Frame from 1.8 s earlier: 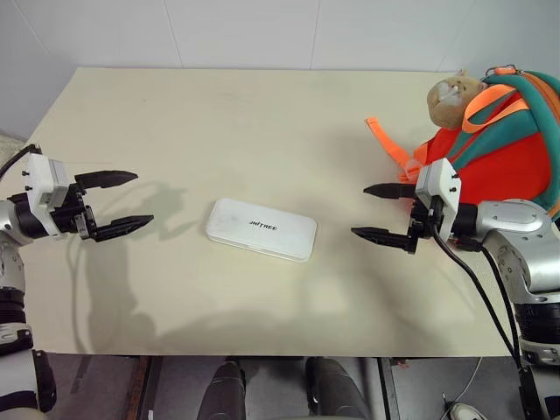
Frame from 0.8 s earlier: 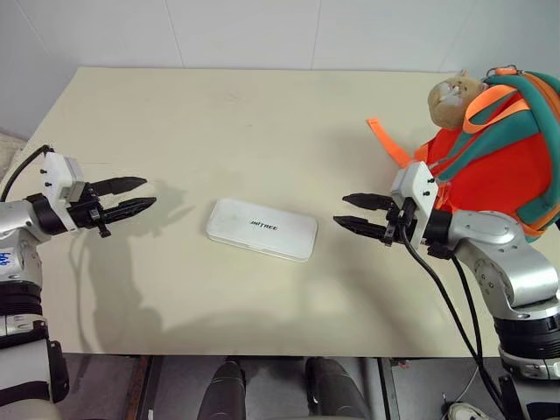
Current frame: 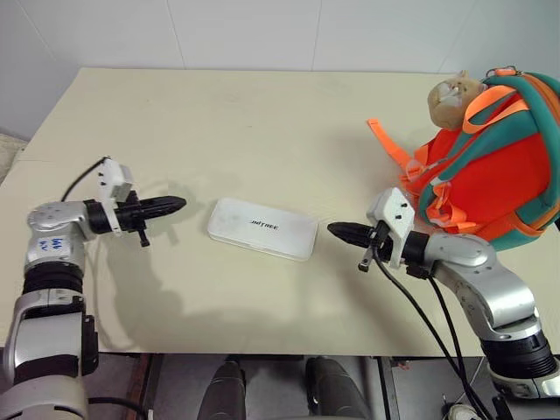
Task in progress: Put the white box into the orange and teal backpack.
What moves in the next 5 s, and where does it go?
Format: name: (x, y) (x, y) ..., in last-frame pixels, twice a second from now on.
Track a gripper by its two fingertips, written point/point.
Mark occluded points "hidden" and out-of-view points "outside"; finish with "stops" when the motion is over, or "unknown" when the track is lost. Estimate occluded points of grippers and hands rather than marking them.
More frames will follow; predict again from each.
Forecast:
white box: (262, 229) (262, 229) (263, 230) (267, 239) (272, 247) (276, 254) (276, 254) (276, 254) (275, 254) (273, 254) (278, 255)
left gripper: (185, 200)/(186, 203) (210, 212)/(211, 215) (212, 214)/(212, 219) (214, 227)/(214, 231) (216, 239)/(217, 243) (215, 252)/(216, 256) (188, 219)/(201, 233) (188, 205)/(203, 215) (196, 227)/(207, 222) (209, 243)/(221, 231) (220, 249)/(230, 238)
right gripper: (328, 226)/(327, 228) (318, 236)/(318, 239) (317, 234)/(316, 237) (322, 239)/(322, 242) (327, 244)/(327, 247) (334, 246)/(334, 249) (350, 229)/(340, 252) (350, 220)/(336, 256) (342, 220)/(331, 257) (338, 221)/(329, 259) (343, 220)/(335, 257)

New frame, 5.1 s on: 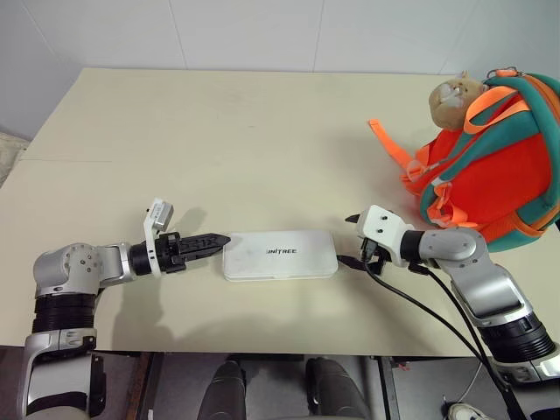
white box: (280, 255) (279, 256) (277, 257) (280, 253) (279, 255) (267, 254) (260, 250) (244, 252) (243, 247) (243, 235) (253, 208)
left gripper: (222, 249)/(231, 239) (221, 254)/(230, 244) (220, 258)/(230, 248) (224, 254)/(232, 242) (223, 260)/(232, 250) (226, 265)/(236, 255) (231, 259)/(240, 248) (218, 260)/(224, 252) (208, 252)/(213, 244) (207, 240)/(212, 232) (216, 218)/(221, 209)
right gripper: (345, 220)/(336, 256) (343, 220)/(335, 256) (341, 220)/(333, 256) (344, 218)/(336, 256) (343, 218)/(335, 255) (331, 219)/(324, 256) (326, 220)/(317, 257) (326, 220)/(316, 257) (326, 220)/(316, 257) (329, 215)/(318, 252) (370, 193)/(343, 223)

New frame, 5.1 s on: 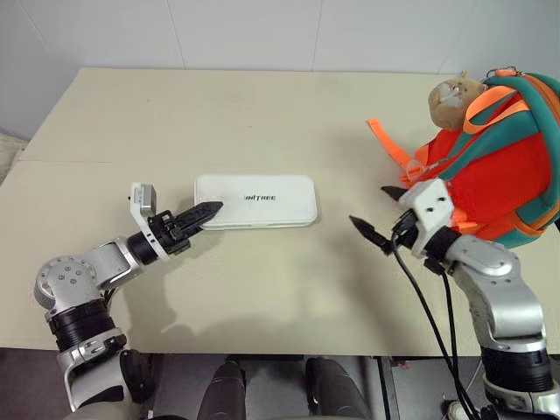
white box: (255, 201) (264, 192) (269, 192) (264, 192) (258, 192) (235, 184) (207, 171) (198, 166) (182, 149) (136, 115) (136, 136)
orange and teal backpack: (493, 163) (493, 163) (493, 163) (492, 162) (490, 160) (467, 150) (416, 165) (372, 198) (374, 208) (374, 203) (371, 199)
plush hamster zipper charm: (455, 102) (455, 102) (455, 102) (453, 101) (450, 99) (400, 112) (342, 136) (311, 202) (321, 225) (320, 216) (318, 212)
left gripper: (218, 213)/(223, 204) (225, 207)/(230, 198) (227, 205)/(234, 196) (223, 205)/(229, 197) (219, 206)/(224, 198) (198, 196)/(203, 187) (172, 184)/(177, 175) (163, 178)/(167, 170) (143, 165)/(148, 158) (92, 140)/(94, 136) (87, 152)/(86, 159)
right gripper: (381, 187)/(349, 216) (440, 183)/(396, 201) (455, 166)/(420, 165) (444, 152)/(423, 147) (432, 141)/(426, 133) (376, 140)/(373, 134) (335, 152)/(332, 157) (331, 245)/(329, 249) (352, 276)/(351, 279) (348, 262)/(347, 265) (345, 255)/(344, 259)

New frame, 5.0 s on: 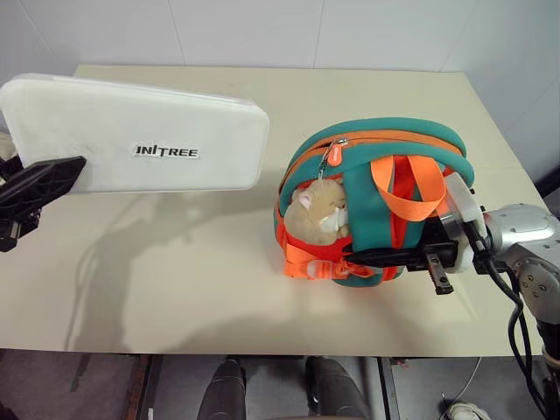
white box: (136, 136) (193, 156) (199, 132) (214, 136) (256, 155) (315, 171) (329, 184) (339, 195) hidden hidden hidden
plush hamster zipper charm: (318, 212) (314, 208) (314, 211) (315, 212) (314, 215) (310, 215) (307, 212) (303, 210) (297, 202) stops
left gripper: (87, 152)/(86, 159) (140, 155)/(145, 171) (146, 129)/(151, 146) (159, 129)/(166, 150) (210, 139)/(216, 164) (284, 153)/(289, 178) (299, 164)/(301, 190) (312, 167)/(312, 208) (313, 159)/(314, 205) (255, 154)/(261, 199) (265, 164)/(266, 171)
right gripper: (345, 255)/(344, 259) (339, 252)/(339, 255) (340, 256)/(339, 259) (341, 256)/(340, 260) (341, 256)/(340, 260) (338, 254)/(337, 257) (335, 250)/(334, 253) (333, 247)/(332, 250) (331, 244)/(330, 248) stops

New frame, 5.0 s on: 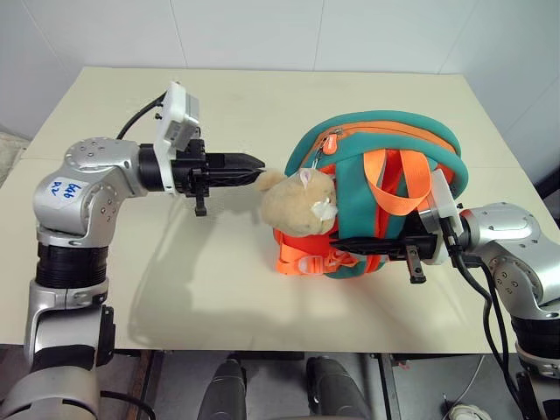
orange and teal backpack: (367, 192) (367, 192) (367, 191) (366, 190) (367, 190) (367, 187) (367, 187) (367, 186) (363, 189) (357, 188) (357, 189)
plush hamster zipper charm: (298, 203) (298, 203) (298, 201) (297, 200) (299, 199) (300, 193) (303, 192) (303, 192) (268, 176) (234, 189) (229, 205)
left gripper: (265, 164)/(266, 171) (289, 170)/(288, 175) (300, 169)/(299, 175) (286, 162)/(287, 173) (232, 150)/(240, 187) (239, 154)/(246, 198) (272, 168)/(279, 202) (296, 181)/(302, 201) (253, 162)/(258, 182) (218, 172)/(223, 192) (217, 183)/(220, 204)
right gripper: (330, 241)/(329, 245) (330, 240)/(329, 244) (329, 239)/(328, 243) (327, 238)/(327, 243) (328, 237)/(328, 242) (326, 231)/(325, 237) (325, 229)/(324, 235) (325, 228)/(323, 233) (325, 230)/(324, 236) (326, 230)/(325, 237) (328, 227)/(328, 242)

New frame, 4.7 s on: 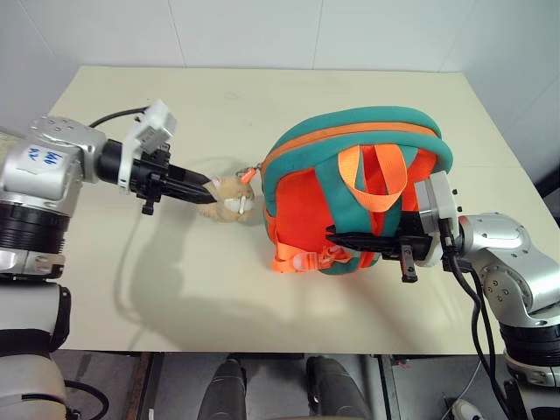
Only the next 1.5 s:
plush hamster zipper charm: (226, 199) (230, 209) (235, 220) (248, 230)
left gripper: (213, 183)/(217, 201) (219, 183)/(222, 206) (224, 183)/(226, 211) (220, 176)/(224, 213)
right gripper: (326, 230)/(326, 237) (330, 225)/(329, 246) (333, 221)/(333, 255) (344, 220)/(340, 261)

